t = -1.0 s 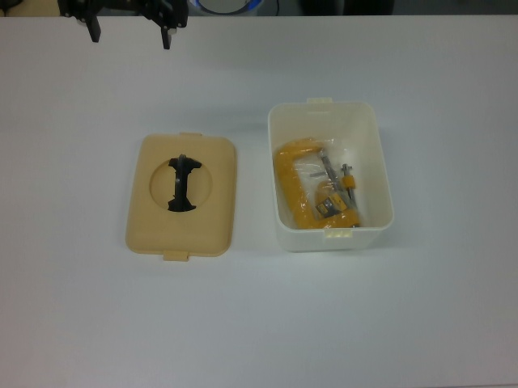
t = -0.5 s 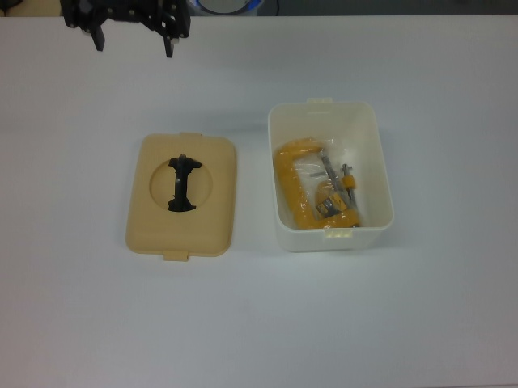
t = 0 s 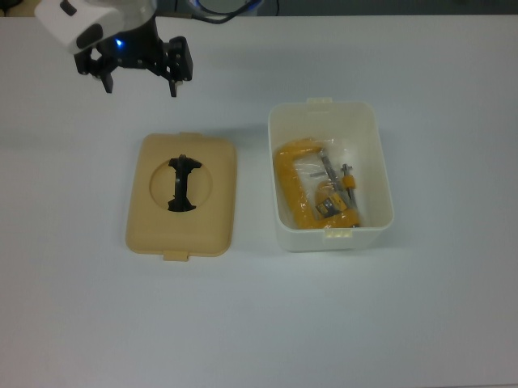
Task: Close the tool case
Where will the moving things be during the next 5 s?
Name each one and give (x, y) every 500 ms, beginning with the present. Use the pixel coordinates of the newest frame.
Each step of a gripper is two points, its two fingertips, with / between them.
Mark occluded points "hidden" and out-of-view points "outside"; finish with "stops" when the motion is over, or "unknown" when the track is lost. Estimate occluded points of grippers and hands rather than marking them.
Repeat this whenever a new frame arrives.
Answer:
tan lid with black handle: (181, 195) (181, 195) (181, 195) (181, 195) (180, 195) (176, 196) (165, 169) (195, 155) (256, 154) (290, 155) (312, 157)
gripper: (113, 89)/(172, 93) (136, 130)/(190, 132) (160, 165)/(210, 166) (165, 174)/(207, 176) (179, 177)/(195, 178) (179, 177)/(185, 178) (157, 141)/(163, 142) (186, 124)/(193, 124) (250, 124)/(257, 123) (290, 123)/(297, 123) (306, 129)/(312, 129)

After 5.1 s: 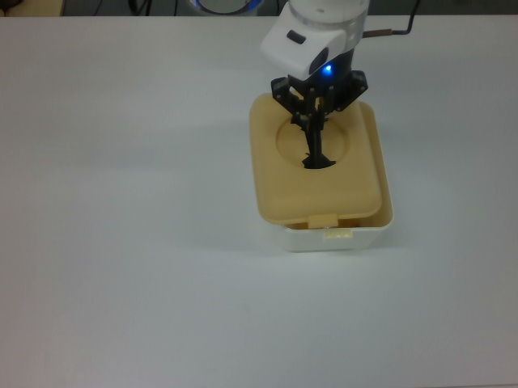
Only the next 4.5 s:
tan lid with black handle: (315, 157) (326, 155) stops
gripper: (311, 128)/(317, 127) (324, 124)/(330, 123) (326, 122)/(350, 120) (310, 123)/(362, 119) (295, 114)/(353, 110) (197, 74)/(257, 73) (145, 61)/(207, 64) (137, 57)/(200, 61) stops

